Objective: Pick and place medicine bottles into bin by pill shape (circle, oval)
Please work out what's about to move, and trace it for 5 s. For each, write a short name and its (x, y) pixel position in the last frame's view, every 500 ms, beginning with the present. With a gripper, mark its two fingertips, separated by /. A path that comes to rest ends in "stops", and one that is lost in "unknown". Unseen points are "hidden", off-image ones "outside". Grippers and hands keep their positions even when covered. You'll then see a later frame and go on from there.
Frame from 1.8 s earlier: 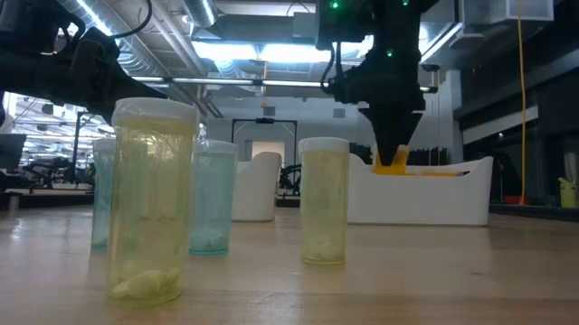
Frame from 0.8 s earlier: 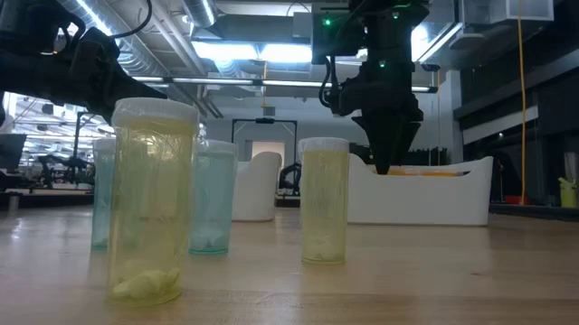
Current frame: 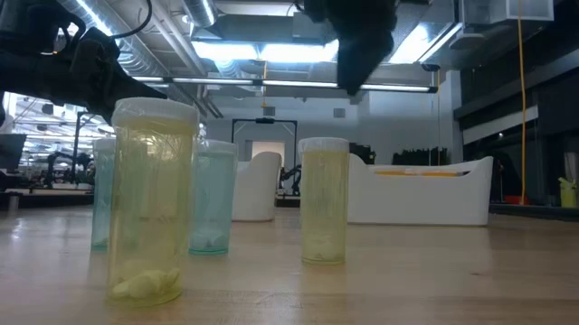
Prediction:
robot's right gripper: (339, 88)/(350, 96) (285, 63)/(307, 77) (286, 86)/(306, 96) (270, 95)/(285, 114) (272, 91)/(285, 115) (271, 88)/(284, 113) (261, 78)/(275, 107) (262, 84)/(279, 106) (260, 72)/(271, 96) (223, 30)/(235, 62) (309, 74)/(310, 102)

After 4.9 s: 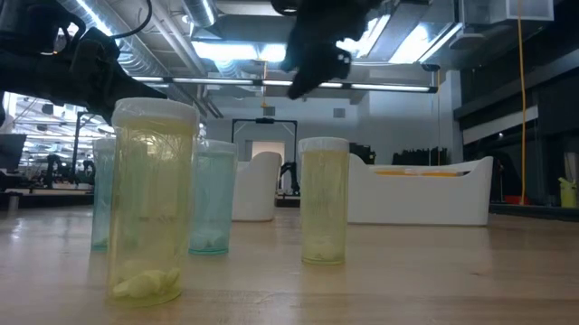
yellow pill bottle: (324, 200) (324, 200) (324, 200) (324, 200) (324, 200) (324, 200) (324, 200) (324, 200) (301, 161) (243, 70) (227, 112)
robot's right gripper: (285, 72)/(292, 100) (385, 49)/(371, 93) (415, 15)/(410, 70) (499, 53)/(472, 106) (429, 139)/(421, 160) (373, 153)/(362, 176) (335, 167)/(329, 184) (323, 166)/(320, 179) (312, 162)/(312, 171) (233, 37)/(243, 46) (226, 109)/(235, 113)

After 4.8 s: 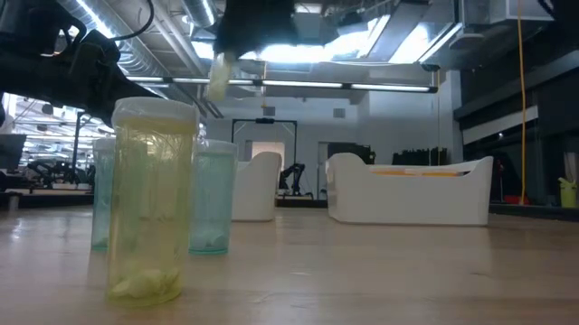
yellow pill bottle: (220, 74) (239, 170) hidden hidden hidden hidden hidden hidden hidden hidden hidden
blue pill bottle: (212, 197) (212, 197) (212, 197) (212, 197) (212, 197) (211, 197) (211, 197) (210, 197) (209, 197) (209, 196) (200, 153)
robot's right gripper: (215, 59)/(225, 66) (229, 155)/(238, 158) (233, 173)/(242, 174) (230, 175)/(246, 176) (219, 128)/(237, 134) (203, 33)/(222, 71) (276, 122)/(283, 139) (239, 184)/(248, 188) (202, 166)/(214, 173) (197, 163)/(208, 170) (178, 120)/(187, 130)

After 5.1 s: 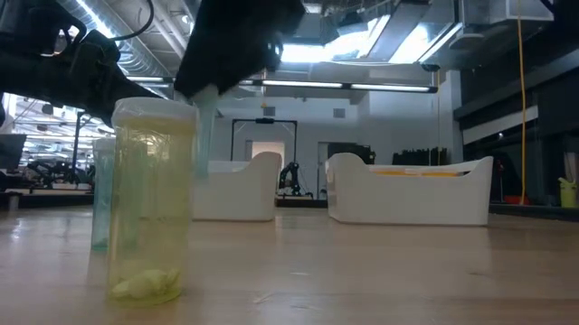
blue pill bottle: (195, 132) (193, 107) (205, 172) (209, 183) (210, 185) (210, 189) (210, 190) (210, 190) hidden hidden hidden
robot's right gripper: (182, 97)/(191, 107) (187, 80)/(196, 84) (197, 152)/(205, 153) (201, 162)/(209, 163) (201, 162)/(208, 164) (200, 172)/(208, 173) (197, 171)/(208, 173) (197, 163)/(210, 165) (206, 111)/(222, 121) (267, 44)/(275, 78) (262, 15)/(281, 44)

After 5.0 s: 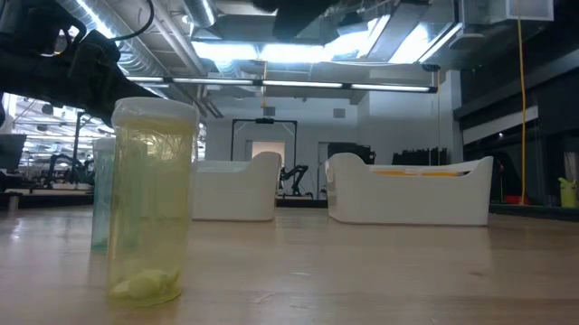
yellow pill bottle: (151, 201) (151, 201) (151, 201) (151, 201) (149, 201) (138, 200) (138, 200) (138, 200) (153, 171) (194, 120) (221, 131)
robot's right gripper: (262, 15)/(281, 44) outside/(257, 26) outside/(282, 26) outside/(286, 79) (262, 71)/(258, 119) (190, 128)/(196, 154) (131, 109)/(154, 143) (121, 151)/(146, 167) (125, 155)/(140, 164) (221, 82)/(224, 87) (205, 112)/(213, 112)

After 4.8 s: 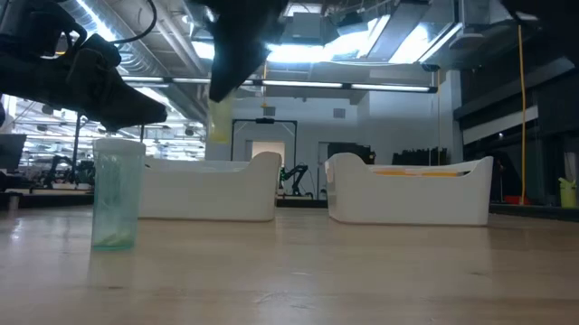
yellow pill bottle: (222, 110) (221, 162) (220, 180) (224, 185) (229, 186) (234, 187) stops
robot's right gripper: (215, 102)/(222, 100) (213, 145)/(221, 145) (204, 163)/(213, 162) (224, 170)/(235, 169) (231, 174)/(244, 173) (227, 173)/(240, 172) (225, 174)/(242, 173) (221, 171)/(241, 171) (218, 169)/(239, 169) (210, 123)/(231, 127) (209, 64)/(235, 85)

